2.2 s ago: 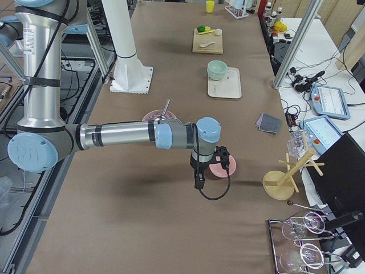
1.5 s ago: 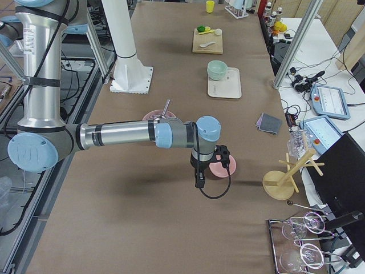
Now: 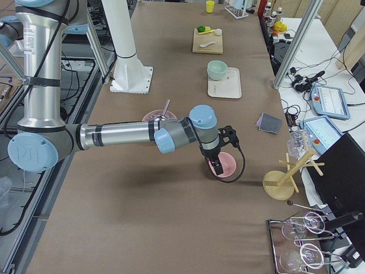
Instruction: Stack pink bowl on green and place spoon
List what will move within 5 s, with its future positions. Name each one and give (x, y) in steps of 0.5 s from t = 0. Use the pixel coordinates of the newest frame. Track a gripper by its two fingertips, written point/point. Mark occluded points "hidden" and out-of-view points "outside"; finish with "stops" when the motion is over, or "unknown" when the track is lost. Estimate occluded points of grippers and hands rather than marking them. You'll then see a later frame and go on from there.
small pink bowl: (222, 166) (222, 166) (222, 165) (221, 165) (221, 161) (226, 134) (232, 107) (233, 87) (229, 77) (224, 67) (221, 61)
robot's left gripper: outside outside/(219, 3) stops
robot's right gripper: (211, 156)/(219, 173) (223, 159)/(230, 175) (222, 164)/(226, 180) (219, 171)/(221, 181) (222, 173)/(222, 174) (238, 148)/(238, 149) (243, 113)/(243, 113) (233, 85)/(233, 85) (222, 68)/(222, 69) stops

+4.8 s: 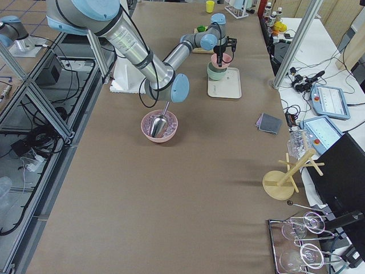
robot's left gripper: outside/(217, 5) outside/(217, 5) outside/(217, 5) (221, 0)/(217, 5) outside/(217, 5) (221, 4)/(218, 9) (217, 15)/(217, 20) (210, 34)/(213, 39) (207, 40)/(211, 45) (207, 43)/(210, 47) (208, 46)/(208, 47)
robot's right gripper: (220, 67)/(220, 67) (218, 70)/(218, 70) (218, 72)/(218, 72) (217, 72)/(217, 72) (220, 69)/(219, 73) (227, 70)/(228, 80) (238, 90)/(242, 101) (242, 118)/(249, 132) (240, 136)/(247, 151) stops

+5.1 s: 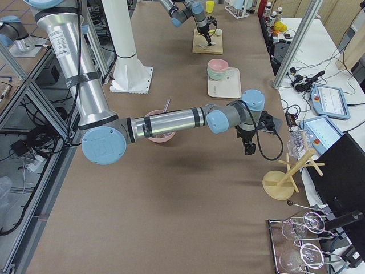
white spoon: (207, 45) (211, 46) (216, 48) (219, 51) (221, 57) (222, 62) stops
robot's left gripper: (208, 46)/(208, 47) (208, 46)/(209, 46) (214, 49)/(214, 50) (223, 53)/(223, 53) (228, 59)/(229, 60) (223, 65)/(223, 66) (222, 66)/(222, 67) (221, 64)/(224, 67) (219, 51)/(221, 56) (219, 27)/(217, 34) (216, 11)/(211, 17)
robot's right gripper: (239, 138)/(247, 153) (238, 140)/(245, 155) (231, 154)/(238, 171) (218, 181)/(224, 198) (212, 182)/(215, 200) (210, 179)/(212, 199) (210, 179)/(212, 198) (210, 179)/(212, 198) (209, 180)/(211, 199) stops

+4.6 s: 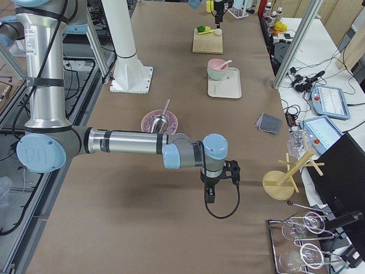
robot's left gripper: (219, 25)/(216, 31) (215, 9)/(210, 14) outside/(201, 3) outside/(195, 2) outside stops

